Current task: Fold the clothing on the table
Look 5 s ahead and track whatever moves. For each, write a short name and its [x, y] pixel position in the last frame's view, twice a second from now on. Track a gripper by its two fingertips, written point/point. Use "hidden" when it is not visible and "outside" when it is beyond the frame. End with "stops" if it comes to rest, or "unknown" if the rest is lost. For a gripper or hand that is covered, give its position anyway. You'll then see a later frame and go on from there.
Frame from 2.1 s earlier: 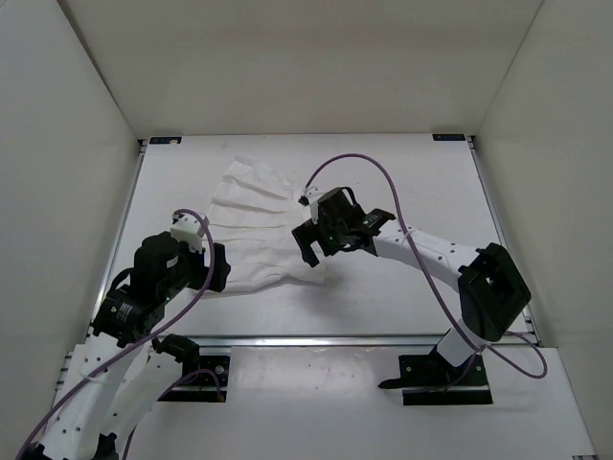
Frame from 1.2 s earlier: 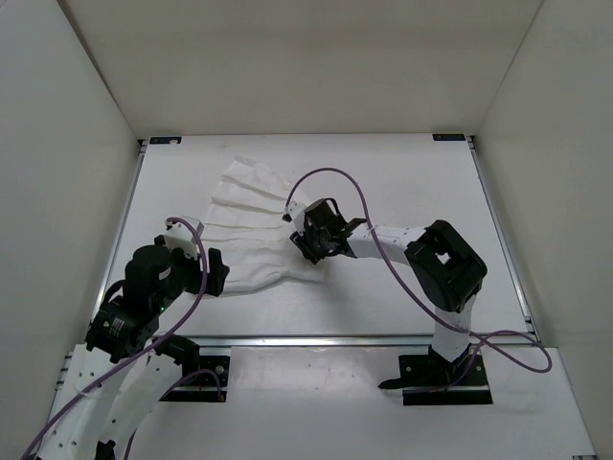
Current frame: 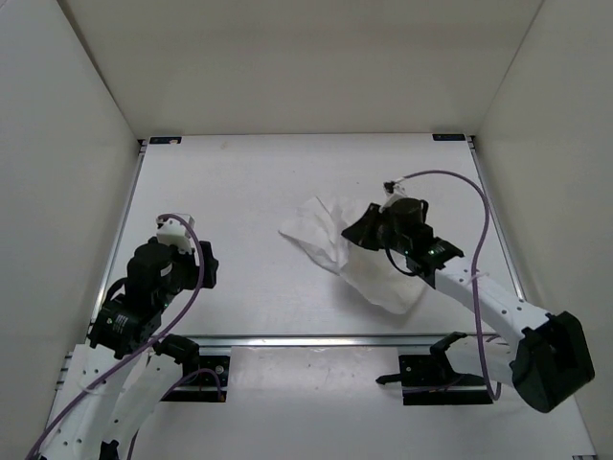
white pleated skirt: [355, 254] [292, 192] [303, 208] [315, 226] [327, 242] [320, 232] [306, 215] [306, 215] [306, 215] [310, 212] [308, 205]
robot's left gripper: [186, 258]/[217, 261] [184, 257]/[216, 259] [243, 257]/[255, 255] [276, 278]/[289, 265] [301, 273]/[306, 266] [272, 157]/[272, 157] [260, 286]/[269, 272] [253, 293]/[269, 281] [267, 273]/[280, 265] [264, 265]/[264, 265] [251, 241]/[251, 241]
robot's right gripper: [343, 233]/[343, 233] [342, 161]/[342, 161] [363, 297]/[363, 297] [363, 293]/[363, 293] [362, 293]/[362, 293] [361, 192]/[361, 192] [358, 275]/[378, 280] [366, 269]/[381, 273] [367, 260]/[374, 261] [370, 256]/[370, 256] [378, 235]/[378, 235]

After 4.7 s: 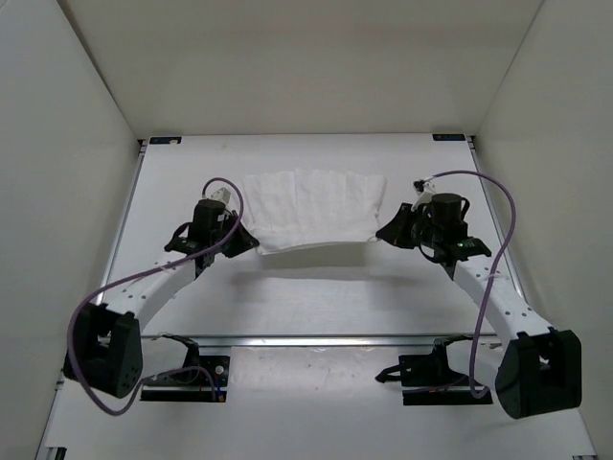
white pleated skirt: [313, 210] [304, 201] [307, 206] [309, 243] [314, 252] [315, 235] [313, 226] stops
robot's left gripper: [256, 243]/[256, 243] [245, 160]/[245, 160] [252, 247]/[252, 247] [250, 294]/[250, 294] [254, 292]/[254, 292] [255, 217]/[257, 216] [242, 209]/[254, 194] [238, 262]/[255, 247] [249, 249]/[253, 246] [287, 249]/[287, 249] [287, 246]/[288, 246]
robot's right gripper: [378, 234]/[378, 234] [371, 167]/[371, 167] [375, 229]/[375, 229] [377, 291]/[377, 291] [389, 304]/[389, 304] [378, 217]/[380, 218] [378, 201]/[400, 213] [368, 240]/[384, 254] [370, 244]/[370, 244] [377, 211]/[377, 211] [294, 227]/[294, 227]

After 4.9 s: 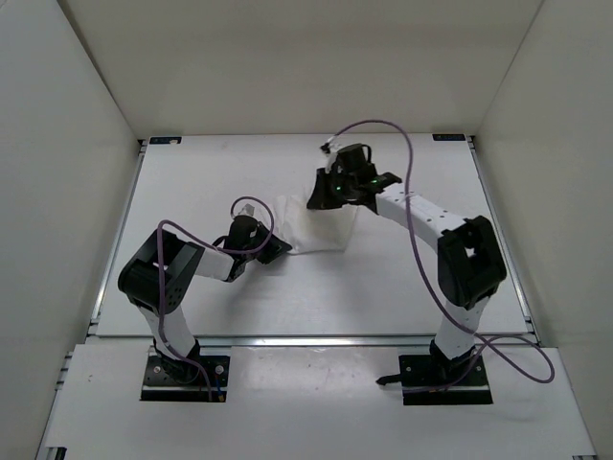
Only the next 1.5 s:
robot's left gripper: [289, 246]/[289, 246] [282, 251]/[289, 244] [254, 266]/[263, 254] [245, 264]/[265, 252]
robot's right gripper: [309, 206]/[309, 206] [280, 242]/[291, 240] [291, 213]/[310, 206] [319, 223]/[339, 220]

